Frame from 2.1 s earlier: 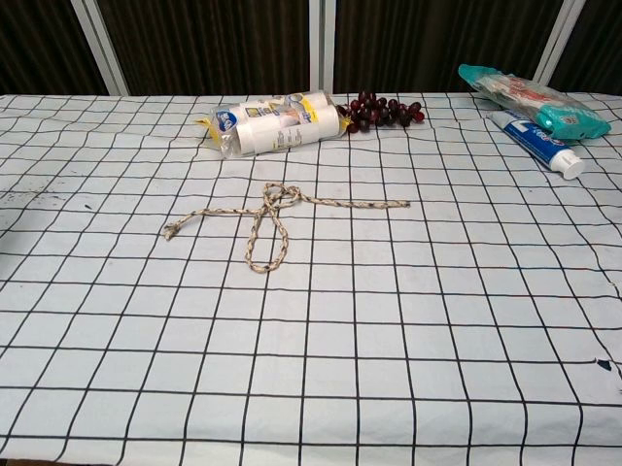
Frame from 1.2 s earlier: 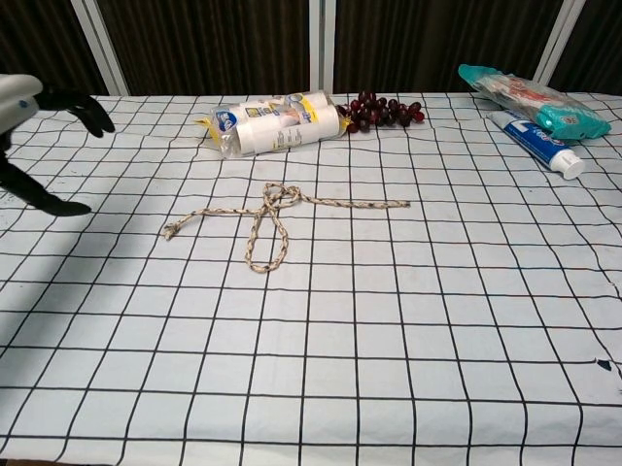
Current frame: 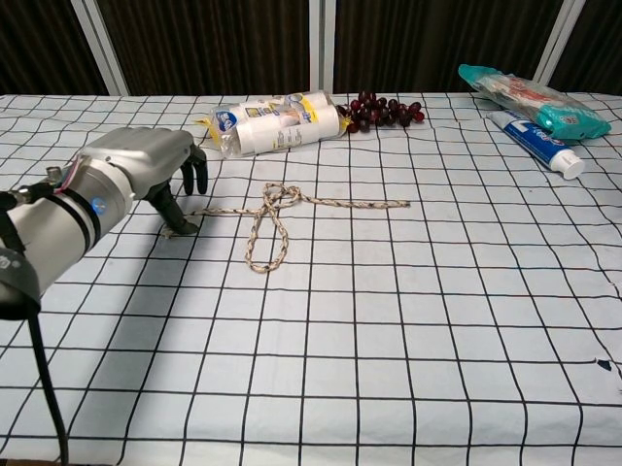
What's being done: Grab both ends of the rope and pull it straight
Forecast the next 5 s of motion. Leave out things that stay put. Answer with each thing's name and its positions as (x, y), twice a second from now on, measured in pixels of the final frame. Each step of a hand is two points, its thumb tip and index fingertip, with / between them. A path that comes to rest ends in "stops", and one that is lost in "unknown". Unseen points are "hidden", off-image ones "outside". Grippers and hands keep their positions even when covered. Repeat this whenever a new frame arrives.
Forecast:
left robot hand: (197, 229)/(202, 192) (191, 230)/(195, 198) (199, 226)/(203, 203) (198, 222)/(199, 209) (197, 222)/(197, 211) (193, 219)/(194, 212) (191, 217)/(191, 212) (195, 217)/(195, 212) (192, 218)/(191, 212) (189, 219)/(188, 213) (187, 220)/(186, 214)
right robot hand: outside outside outside outside outside outside outside (543, 180)/(504, 94) (452, 201)/(417, 144) (405, 211)/(380, 178) (391, 215)/(374, 194)

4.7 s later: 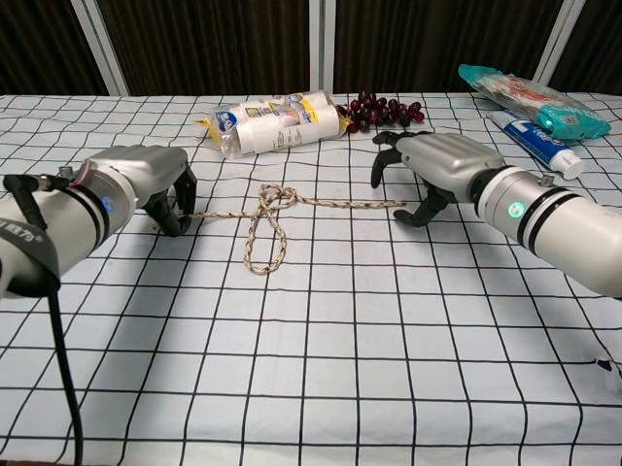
beige braided rope: (275, 217) (273, 217) (271, 217) (271, 217) (270, 218) (268, 221) (267, 218) (295, 217) (332, 225) (346, 230) (347, 230)
left robot hand: (189, 219)/(188, 214) (187, 220)/(185, 215) (184, 220)/(182, 215) (183, 220)/(181, 215) (180, 220)/(178, 215) (170, 217)/(168, 211) (147, 206)/(146, 201) (119, 203)/(119, 197) (105, 207)/(106, 202) (94, 210)/(95, 205) (85, 212)/(87, 206)
right robot hand: (396, 214)/(374, 186) (388, 216)/(374, 199) (386, 214)/(377, 204) (387, 213)/(380, 205) (390, 212)/(385, 205) (401, 207)/(398, 201) (440, 201)/(437, 194) (513, 205)/(510, 197) (587, 218)/(584, 210) outside outside

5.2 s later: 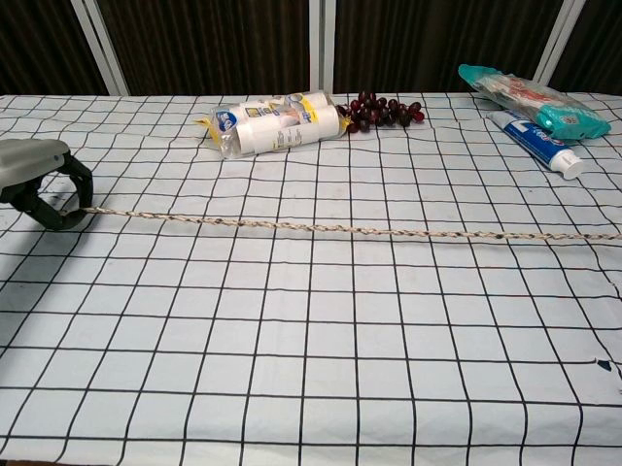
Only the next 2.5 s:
left robot hand: (84, 212)/(86, 207) (81, 218)/(82, 213) (83, 223)/(83, 216) (76, 213)/(89, 184) (64, 186)/(82, 131) outside

